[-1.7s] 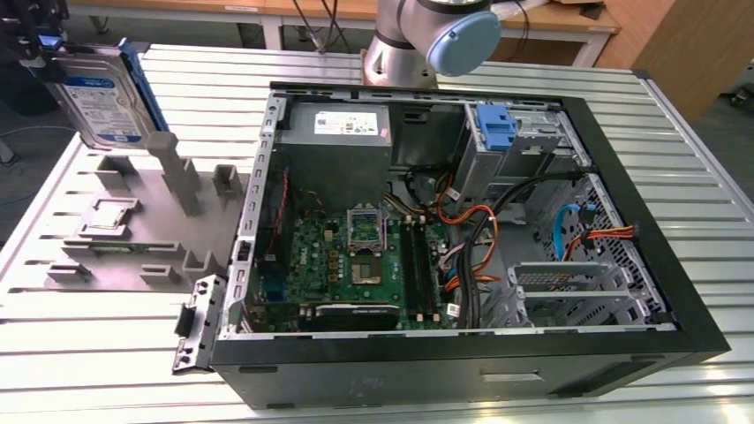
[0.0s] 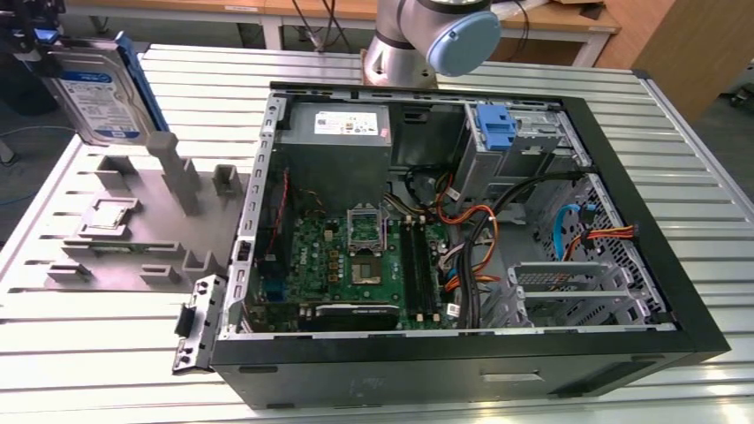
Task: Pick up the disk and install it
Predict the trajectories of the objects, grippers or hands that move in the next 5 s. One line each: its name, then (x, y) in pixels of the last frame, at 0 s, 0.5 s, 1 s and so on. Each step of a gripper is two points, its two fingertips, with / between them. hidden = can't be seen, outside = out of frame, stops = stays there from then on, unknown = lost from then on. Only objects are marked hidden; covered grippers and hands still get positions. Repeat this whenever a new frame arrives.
hard disk in blue caddy: (104, 92) (102, 89) (101, 87) (100, 86) (99, 85) (98, 83) (98, 82) stops
gripper: (62, 70)/(51, 84) (61, 67)/(49, 81) (59, 65)/(48, 79) (58, 63)/(47, 77) (58, 63)/(46, 77) (57, 61)/(45, 75) (55, 59)/(44, 73) stops

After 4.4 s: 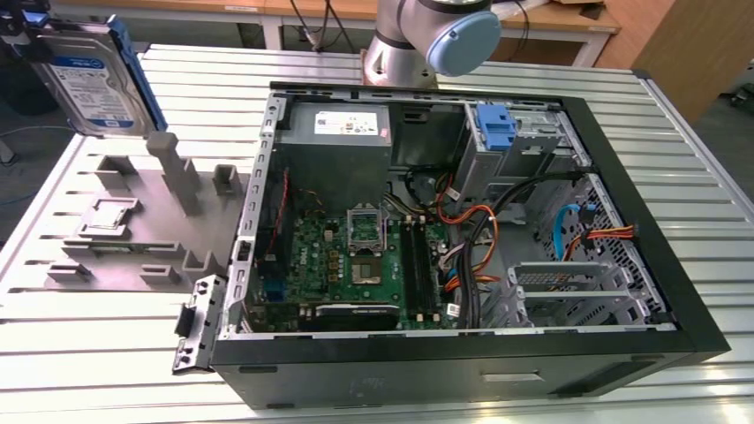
gripper: (53, 56)/(41, 70) (53, 55)/(41, 69) (52, 54)/(40, 68) (51, 53)/(40, 67) (51, 51)/(39, 65) (50, 50)/(38, 64) (49, 49)/(37, 63) (48, 47)/(36, 61) stops

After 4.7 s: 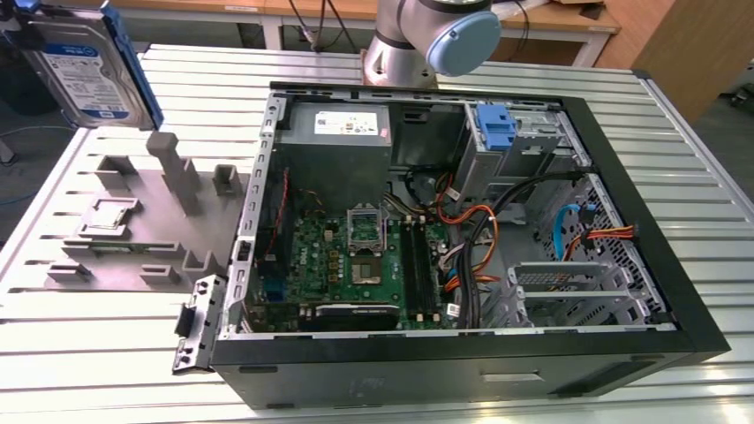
hard disk in blue caddy: (91, 68) (90, 67) (89, 66) (88, 64) (87, 63) (87, 61) (86, 60) (85, 58) stops
gripper: (46, 44)/(33, 58) (45, 42)/(32, 56) (44, 41)/(32, 55) (43, 40)/(31, 54) (42, 37)/(29, 51) (41, 36)/(28, 50) (40, 34)/(27, 48) (38, 32)/(25, 46) stops

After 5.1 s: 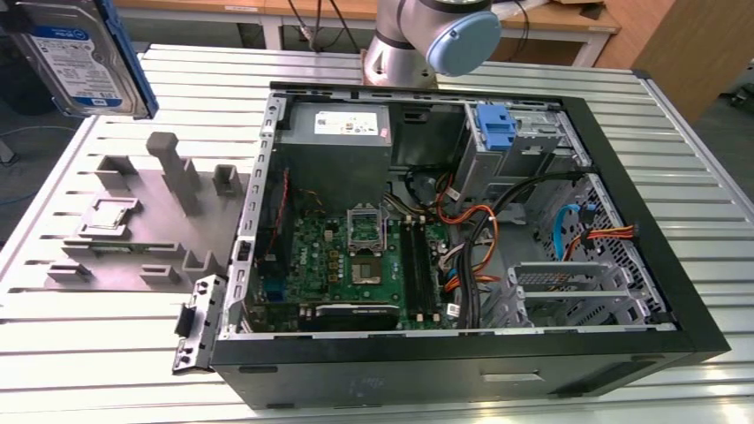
hard disk in blue caddy: (82, 53) (82, 52) (81, 51) (80, 48) (79, 46) (77, 44) (77, 42) stops
gripper: (35, 27)/(22, 41) (35, 26)/(21, 40) (33, 23)/(20, 37) (31, 20)/(17, 34) (30, 19)/(17, 33) (30, 18)/(16, 32) (28, 16)/(14, 30) (27, 13)/(13, 27) stops

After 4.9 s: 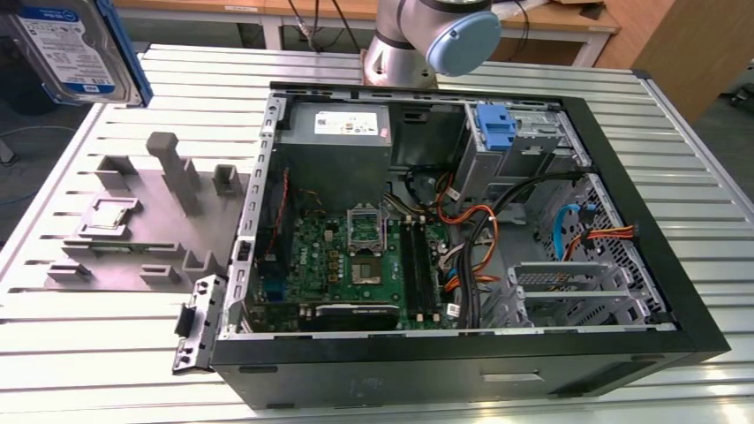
hard disk in blue caddy: (74, 38) (73, 36) (73, 35) (72, 34) (72, 33) (71, 32) (70, 29) (68, 26) stops
gripper: (24, 9)/(10, 23) (24, 8)/(9, 22) (23, 7)/(8, 20) (22, 6)/(7, 19) (21, 4)/(7, 18) (20, 3)/(6, 17) (19, 2)/(5, 15) outside/(1, 9) stops

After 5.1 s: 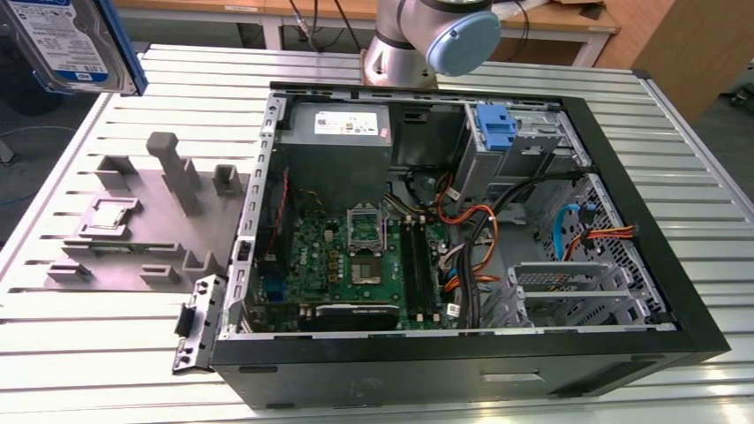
hard disk in blue caddy: (66, 22) (64, 19) (62, 15) (60, 12) (59, 13) (59, 14) (59, 14) (59, 14) (57, 12) (56, 10) (52, 5)

